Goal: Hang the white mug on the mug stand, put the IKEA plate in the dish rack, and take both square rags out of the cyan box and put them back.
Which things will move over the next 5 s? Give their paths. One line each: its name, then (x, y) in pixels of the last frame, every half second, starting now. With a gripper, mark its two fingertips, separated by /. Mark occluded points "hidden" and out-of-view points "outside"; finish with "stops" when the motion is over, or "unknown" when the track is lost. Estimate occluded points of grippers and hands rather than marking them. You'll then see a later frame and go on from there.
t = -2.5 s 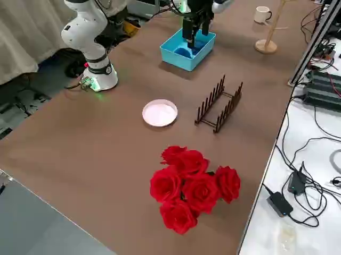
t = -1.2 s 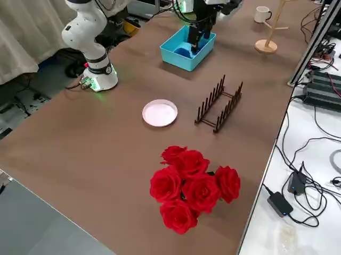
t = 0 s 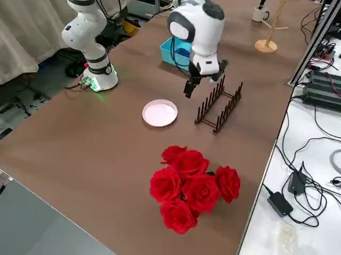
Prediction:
white mug: (260, 14) (267, 8) (272, 3) (273, 3) (274, 7) (274, 11) (274, 13) (275, 15) stops
pink plate: (160, 113) (160, 113) (160, 113) (160, 113) (160, 113) (160, 112) (159, 110) (158, 108) (159, 103) (173, 91) (187, 79)
robot's left gripper: (261, 7)/(262, 5) (266, 3)/(266, 2) outside outside outside (275, 1)/(276, 1) (274, 5)/(275, 4) outside outside outside (207, 11)/(217, 9)
robot's right gripper: (189, 96)/(197, 83) (178, 111)/(185, 97) (173, 120)/(179, 106) (162, 124)/(168, 111) (153, 133)/(158, 121) (154, 134)/(158, 125) (157, 131)/(158, 128) (158, 127)/(158, 127) (153, 113)/(153, 113) (157, 88)/(158, 88) (182, 52)/(182, 53)

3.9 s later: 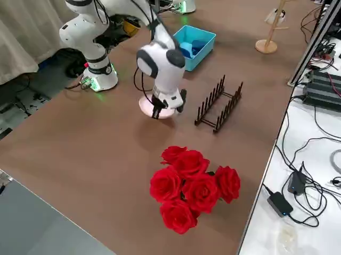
pink plate: (157, 106) (170, 94) (184, 82) (198, 70) (205, 78) (211, 86) (217, 93) (218, 95) (218, 98) (219, 101) (218, 104)
dark blue rag: (198, 47) (198, 47) (198, 47) (198, 47) (198, 47) (198, 47) (199, 47) (202, 43) (213, 29) (230, 10) (237, 7)
robot's left gripper: outside outside (212, 6)/(222, 4) (195, 28)/(206, 25) (192, 43)/(201, 40) (192, 47)/(201, 44) (196, 48)/(199, 47) (200, 43)/(200, 43) (203, 27)/(204, 26) (227, 5)/(228, 5) (238, 3)/(238, 2)
robot's right gripper: (154, 117)/(154, 116) (154, 94)/(155, 94) (179, 54)/(179, 54) (196, 59)/(196, 60) (206, 71)/(206, 71) (208, 77)/(209, 77) (211, 79)/(211, 79) (211, 83)/(212, 83) (211, 85)/(212, 86) (212, 87)/(213, 88) (210, 91)/(210, 92)

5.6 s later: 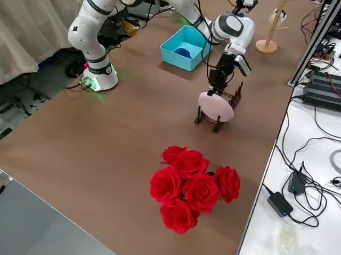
dark blue rag: (236, 19) (240, 14) (245, 8) (242, 15) (239, 22) (239, 23) (242, 16) (245, 11) (242, 16) (240, 21) (239, 14)
robot's left gripper: (233, 16)/(234, 16) (238, 15)/(238, 15) (245, 5)/(246, 4) (246, 7)/(246, 7) (239, 22)/(239, 21) (235, 26)/(235, 25) (240, 17)/(240, 16) (244, 6)/(244, 6) (243, 11)/(243, 11) (237, 22)/(237, 22) (238, 13)/(239, 13)
robot's right gripper: (210, 94)/(211, 96) (208, 90)/(216, 97) (213, 83)/(222, 91) (208, 65)/(217, 69) (206, 35)/(217, 30) (203, 25)/(211, 18) (191, 35)/(198, 27) (184, 45)/(190, 38) (183, 54)/(188, 47) (184, 56)/(186, 54) (193, 49)/(193, 48)

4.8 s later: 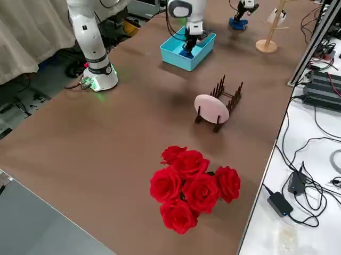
blue rag: (185, 54) (193, 49) (192, 57) (182, 74) (174, 87) (166, 98) (157, 108) (155, 111) (164, 105) (165, 101) (160, 106)
dark blue rag: (238, 24) (240, 0) (224, 1) (215, 11) (206, 25) (200, 37) (197, 43) (195, 47) stops
robot's left gripper: (236, 22)/(237, 22) outside outside (211, 5)/(211, 5) (197, 21)/(197, 20) (196, 28)/(199, 26) (208, 14)/(216, 10) outside outside outside outside
robot's right gripper: (189, 55)/(189, 55) (199, 37)/(199, 36) (198, 45)/(198, 45) (188, 62)/(189, 62) (178, 78)/(178, 78) (171, 85)/(172, 85) (156, 100)/(157, 100) (154, 108)/(154, 108) (175, 90)/(175, 90) (173, 94)/(173, 94) (161, 102)/(162, 102)

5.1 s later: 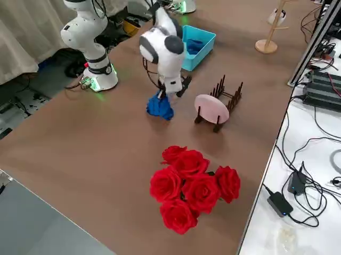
blue rag: (159, 107) (169, 73) (174, 47) (177, 31) (178, 42) (180, 49) (181, 53) stops
robot's right gripper: (163, 97)/(163, 96) (176, 61)/(176, 61) (180, 30)/(181, 30) (179, 18)/(179, 17) (180, 32)/(180, 32) (179, 43)/(184, 41) (189, 44)/(202, 40) (194, 54)/(210, 46) (186, 64)/(204, 52) (179, 44)/(196, 31) (180, 44)/(196, 31)

